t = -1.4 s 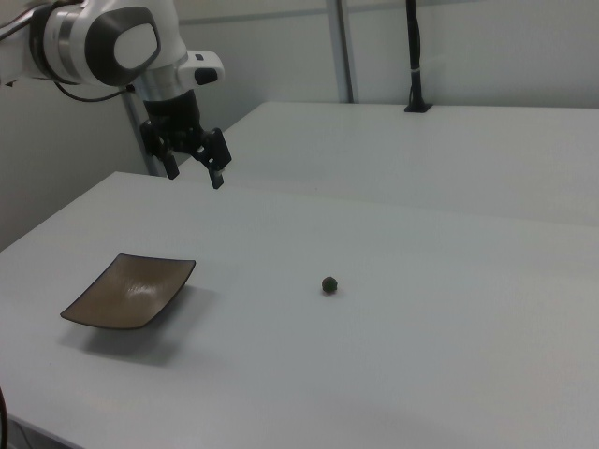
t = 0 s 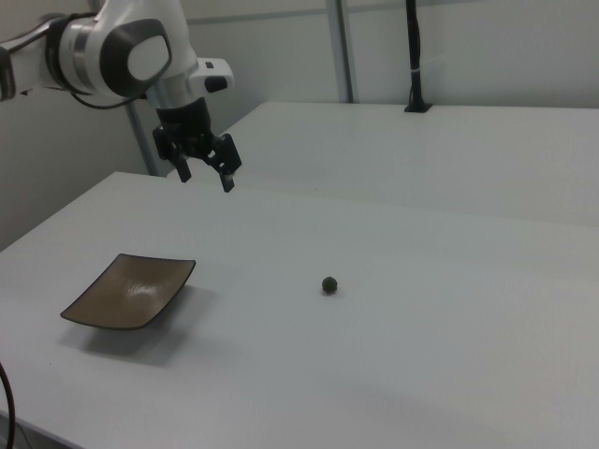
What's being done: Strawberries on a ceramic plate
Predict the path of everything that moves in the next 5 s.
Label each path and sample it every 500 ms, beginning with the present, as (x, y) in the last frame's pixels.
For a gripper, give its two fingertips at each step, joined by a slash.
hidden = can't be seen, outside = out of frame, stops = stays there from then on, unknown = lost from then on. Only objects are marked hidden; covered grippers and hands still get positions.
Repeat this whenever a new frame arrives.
small dark green berry: (329, 284) (329, 284) (329, 284) (329, 284) (329, 284) (329, 284) (329, 284) (329, 284) (323, 280) (306, 269) (290, 257)
gripper: (228, 189)/(189, 181) (263, 191)/(221, 187) (288, 203)/(244, 202) (301, 218)/(258, 218) (314, 233)/(272, 233) (331, 249)/(290, 249) (341, 264)/(300, 265) (348, 273)/(308, 274) (346, 285)/(322, 287) (341, 285)/(327, 286) (306, 263)/(291, 264)

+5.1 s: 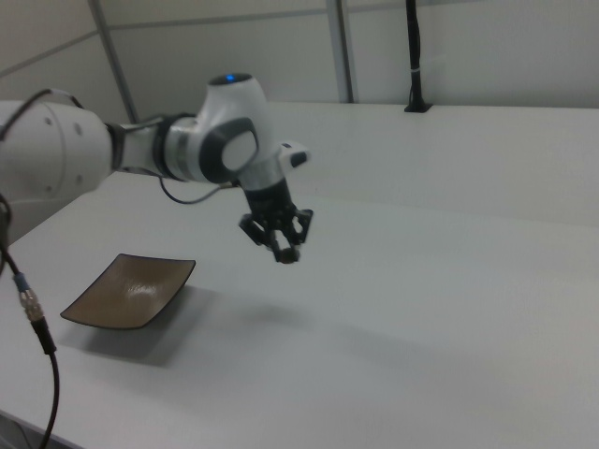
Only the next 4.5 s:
small dark green berry: (287, 255) (218, 245) (173, 246) (158, 260) (144, 275) (133, 290) (123, 306) stops
gripper: (296, 259)/(280, 259) (228, 242)/(211, 243) (167, 249)/(150, 250) (149, 269)/(133, 269) (150, 280)/(136, 280) (160, 278)/(125, 278) (166, 254)/(126, 254) (187, 204)/(146, 202) (207, 192)/(167, 187) (222, 184)/(182, 176)

